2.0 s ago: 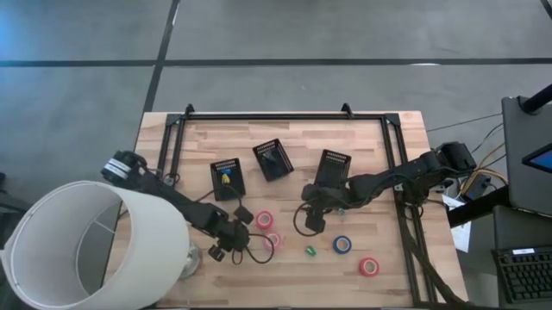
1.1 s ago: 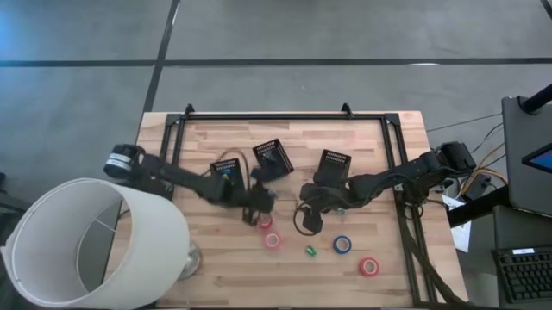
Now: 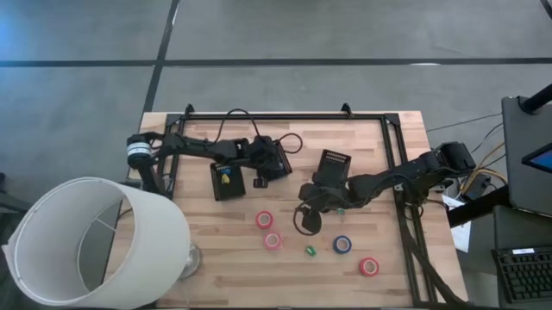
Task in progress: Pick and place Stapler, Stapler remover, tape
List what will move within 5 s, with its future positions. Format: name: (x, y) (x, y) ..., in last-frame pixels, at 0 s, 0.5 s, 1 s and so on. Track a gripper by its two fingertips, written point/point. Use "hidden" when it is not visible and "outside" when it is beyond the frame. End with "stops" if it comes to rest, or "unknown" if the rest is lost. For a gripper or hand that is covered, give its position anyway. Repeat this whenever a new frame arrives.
teal staple remover: (341, 210) (341, 210) hidden hidden hidden hidden hidden hidden hidden (283, 161) (271, 162)
robot's left gripper: (274, 161)/(274, 168) (279, 163)/(279, 171) (273, 169)/(273, 176) (272, 169)/(272, 176) (272, 169)/(272, 176) (272, 169)/(272, 176) (272, 170)/(272, 176) (272, 170)/(272, 177) (274, 185)/(273, 193) (268, 188)/(268, 196) (267, 190)/(266, 197)
robot's right gripper: (296, 209)/(298, 199) (311, 210)/(314, 200) (337, 209)/(343, 200) (338, 211)/(344, 203) (338, 208)/(344, 200) (336, 207)/(342, 199) (338, 209)/(341, 205) (331, 211)/(331, 210) (301, 180)/(302, 179) (281, 163)/(281, 162) (270, 166)/(272, 163)

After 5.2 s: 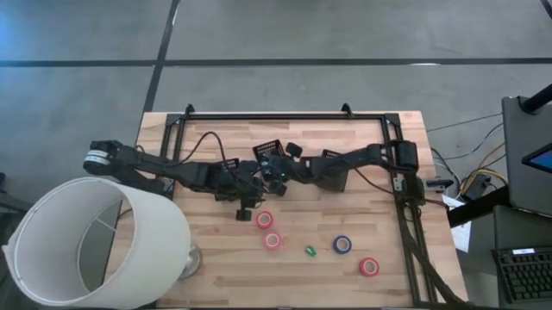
small green stapler: (310, 251) (310, 251) (310, 251) hidden (310, 252) (300, 257) (300, 257) (300, 257) (298, 251) (289, 221) (286, 218)
robot's left gripper: (266, 190)/(266, 197) (265, 197)/(264, 205) (265, 205)/(264, 212) (267, 205)/(266, 212) (267, 205)/(265, 212) (267, 205)/(265, 212) (267, 205)/(265, 212) (267, 205)/(265, 212) (267, 205)/(265, 212) (275, 207)/(274, 215) (282, 211)/(281, 218)
robot's right gripper: (272, 169)/(274, 164) (285, 179)/(288, 172) (309, 225)/(310, 217) (312, 247)/(314, 239) (314, 255)/(315, 247) (309, 254)/(310, 246) (305, 259)/(305, 250) (299, 259)/(298, 250) (298, 254)/(297, 251) (287, 223)/(287, 219) (285, 218)/(285, 214)

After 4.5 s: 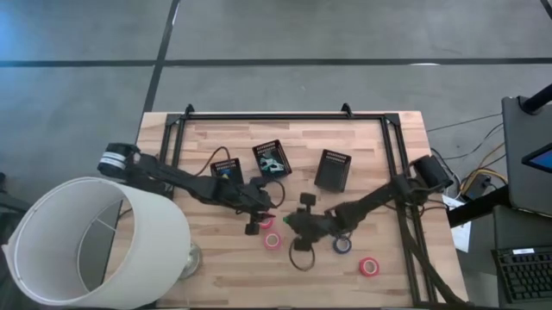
robot's left gripper: (276, 208)/(275, 215) (282, 211)/(282, 218) (286, 212)/(285, 219) (285, 213)/(285, 216) (274, 200)/(274, 203) (231, 168)/(233, 171) (225, 173)/(230, 180) (241, 171)/(245, 179) stops
robot's right gripper: (286, 221)/(287, 218) (285, 218)/(285, 215) (284, 219)/(285, 215) (284, 219)/(285, 214) (288, 221)/(290, 212) (290, 222)/(292, 212) (285, 222)/(287, 213) (270, 228)/(271, 219) (260, 233)/(261, 225) (261, 225)/(262, 217) (271, 220)/(271, 218)

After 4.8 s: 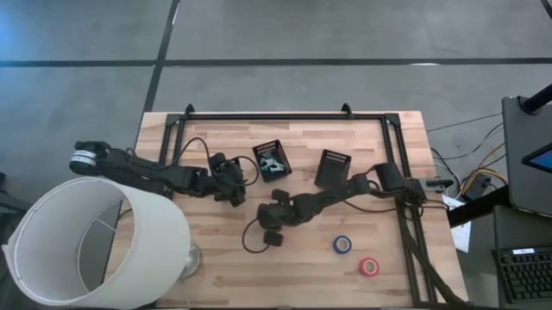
robot's left gripper: (243, 170)/(247, 178) (242, 171)/(246, 179) (244, 172)/(248, 180) (245, 173)/(249, 180) (245, 173)/(249, 180) (245, 173)/(249, 180) (251, 179)/(254, 187) stops
robot's right gripper: (265, 221)/(266, 217) (289, 206)/(290, 203) (325, 173)/(326, 171) (325, 173)/(327, 170) (323, 172)/(327, 167) (324, 187)/(329, 180) (342, 231)/(346, 224) (343, 239)/(347, 232) (345, 243)/(348, 235) (339, 241)/(339, 238) (318, 212)/(318, 210)

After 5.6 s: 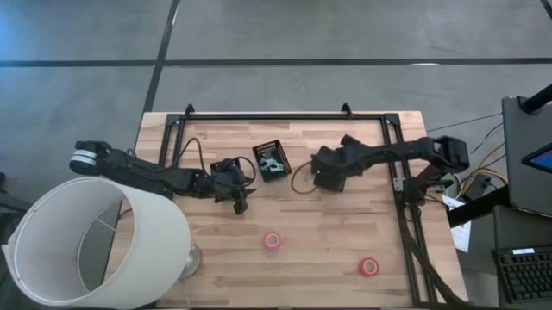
pink tape roll: (273, 240) (273, 240) (273, 240) (273, 240) (273, 240) (273, 240) (279, 232) (288, 208) (293, 205) (295, 203) (300, 200)
robot's left gripper: (253, 180)/(256, 188) (253, 180)/(256, 188) (259, 193)/(260, 201) (268, 214)/(267, 223) (278, 231)/(276, 240) (277, 232)/(275, 239) (283, 226)/(283, 228) (289, 198)/(290, 201) (291, 199)/(292, 201) (294, 201)/(294, 203) (293, 199)/(295, 205)
robot's right gripper: (333, 161)/(334, 158) (334, 161)/(336, 156) (320, 165)/(324, 158) (298, 196)/(300, 187) (299, 200)/(301, 192) (298, 201)/(300, 194) (295, 210)/(297, 202) (294, 211)/(297, 205) (295, 209)/(298, 201) (290, 209)/(294, 201) (294, 210)/(295, 205)

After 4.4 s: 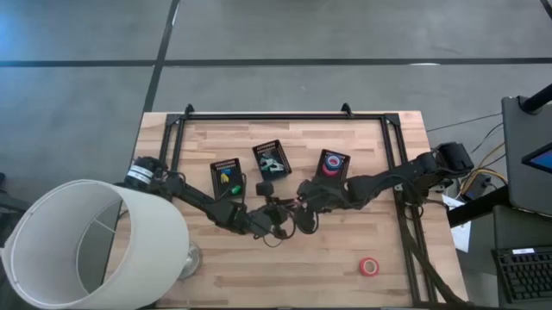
pink tape roll: (294, 204) (299, 201) (304, 198) (309, 195) (323, 180) (328, 178) stops
robot's left gripper: (293, 201)/(294, 203) (293, 199)/(295, 204) (290, 193)/(293, 202) (283, 193)/(287, 203) (284, 193)/(287, 203) (285, 192)/(289, 203) (284, 194)/(287, 205) (271, 184)/(275, 195) (263, 200)/(263, 212) (265, 192)/(265, 203) (266, 190)/(267, 201)
robot's right gripper: (290, 209)/(294, 201) (293, 211)/(294, 205) (294, 205)/(296, 199) (309, 196)/(312, 191) (328, 178)/(333, 174) (327, 181)/(332, 176) (337, 172)/(344, 165) (343, 220)/(347, 213) (371, 258)/(375, 252) (372, 263)/(376, 257) (371, 264)/(372, 262)

